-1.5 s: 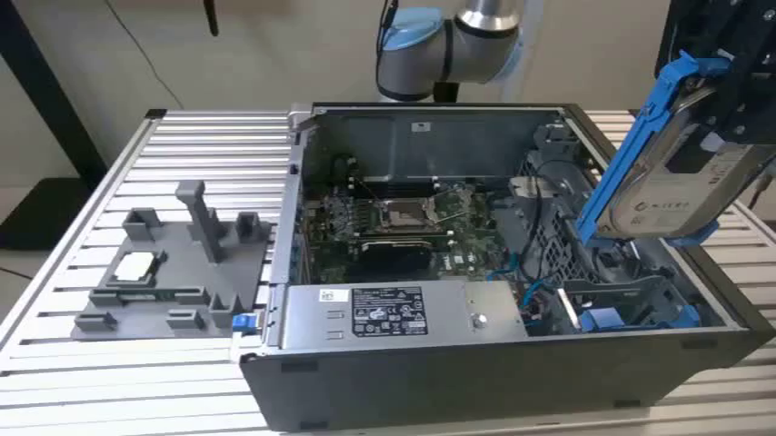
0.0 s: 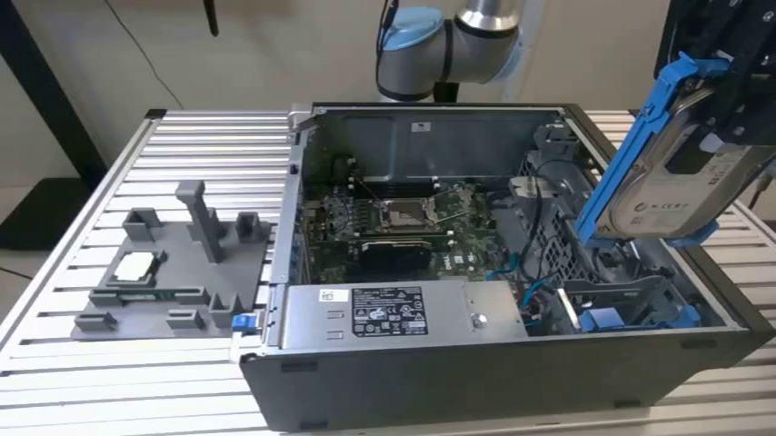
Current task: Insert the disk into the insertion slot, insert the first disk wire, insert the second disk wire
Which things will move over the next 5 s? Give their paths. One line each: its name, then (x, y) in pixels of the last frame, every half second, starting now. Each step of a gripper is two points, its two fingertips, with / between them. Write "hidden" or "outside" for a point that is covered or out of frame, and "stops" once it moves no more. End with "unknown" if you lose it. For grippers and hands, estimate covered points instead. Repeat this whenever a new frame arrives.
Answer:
hard disk in blue caddy: (683, 162) (680, 169) (677, 176) (674, 183) (672, 190) (669, 195) (667, 200) (664, 205) (664, 209) (662, 214) (659, 219)
gripper: (660, 152)/(678, 170) (656, 158)/(674, 177) (654, 166)/(671, 185) (655, 173)/(672, 192) (653, 178)/(670, 197) (652, 182)/(669, 201) (650, 186)/(666, 205) (647, 191)/(663, 210) (645, 196)/(661, 215) (643, 201)/(659, 220) (642, 206)/(657, 225)

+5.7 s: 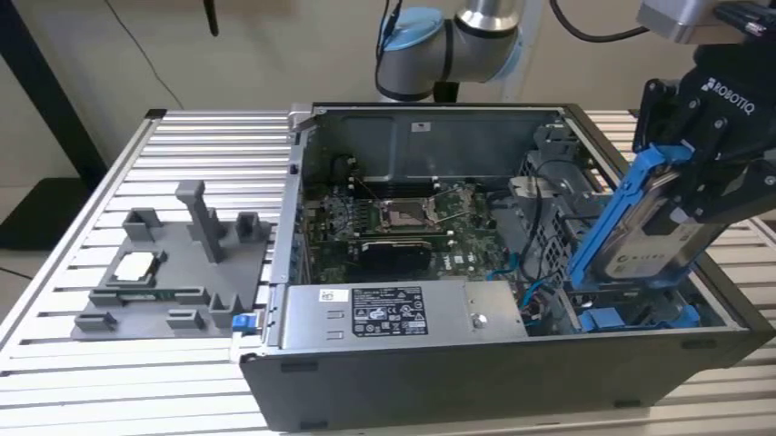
hard disk in blue caddy: (657, 224) (655, 229) (653, 234) (651, 239) (649, 243) (649, 243) (650, 242) (651, 242) (651, 241) (648, 245) (636, 264)
gripper: (639, 212)/(655, 231) (639, 217)/(655, 237) (639, 224)/(655, 243) (637, 228)/(653, 248) (634, 233)/(649, 253) (633, 233)/(647, 253) (633, 232)/(648, 251) (635, 230)/(650, 250) (634, 230)/(649, 249) (638, 232)/(653, 252) (636, 238)/(651, 257)

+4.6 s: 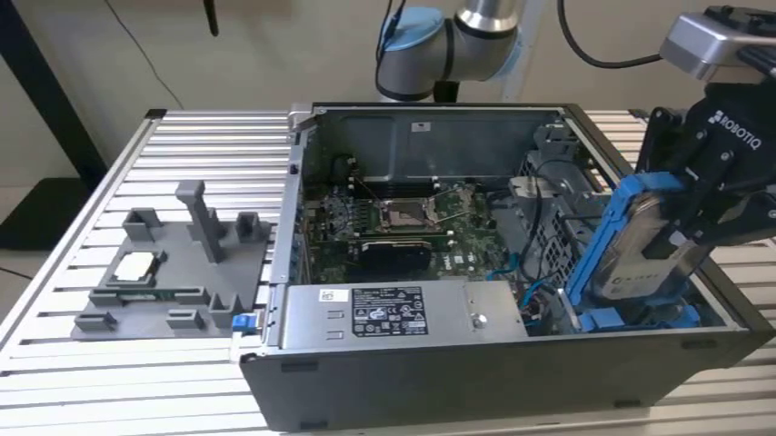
hard disk in blue caddy: (647, 246) (634, 268) (628, 277) (628, 277) (622, 289) (616, 301) (610, 313) (605, 322) stops
gripper: (638, 234)/(653, 253) (636, 238)/(651, 257) (636, 238)/(651, 257) (636, 238)/(651, 257) (635, 237)/(651, 258) (635, 231)/(656, 258) (638, 222)/(658, 249) (633, 216)/(652, 243) (631, 215)/(650, 242) (628, 207)/(645, 234) (626, 208)/(643, 235)

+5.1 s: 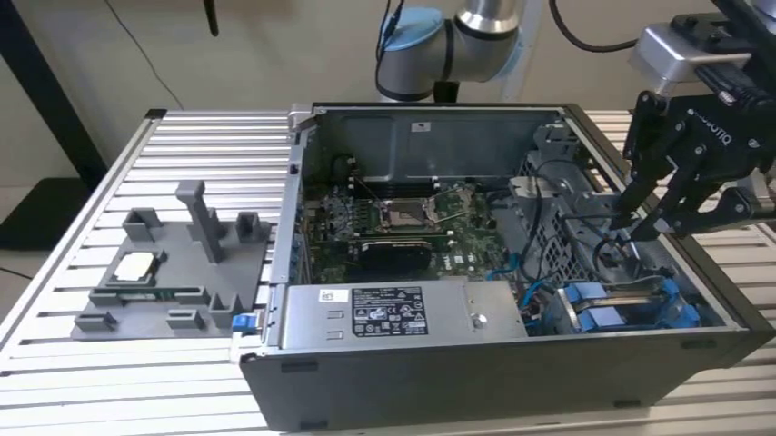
gripper: (625, 209)/(642, 235) (614, 210)/(630, 237) (612, 207)/(627, 233) (611, 202)/(627, 229) (613, 202)/(629, 228) (613, 203)/(629, 229) (617, 209)/(625, 222) (618, 210)/(624, 221) (619, 214)/(624, 222) (622, 221)/(627, 229) (625, 226)/(630, 234)

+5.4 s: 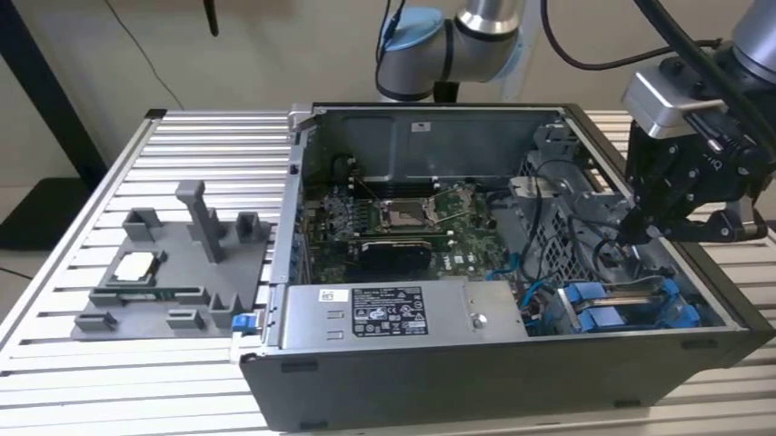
gripper: (629, 230)/(634, 238) (633, 236)/(638, 244) (637, 241)/(642, 249) (640, 248)/(645, 256) (642, 253)/(647, 261) (644, 257)/(650, 265) (646, 259)/(650, 268) (646, 262)/(651, 270) (647, 266)/(652, 274) (646, 269)/(650, 278) (645, 272)/(649, 280)

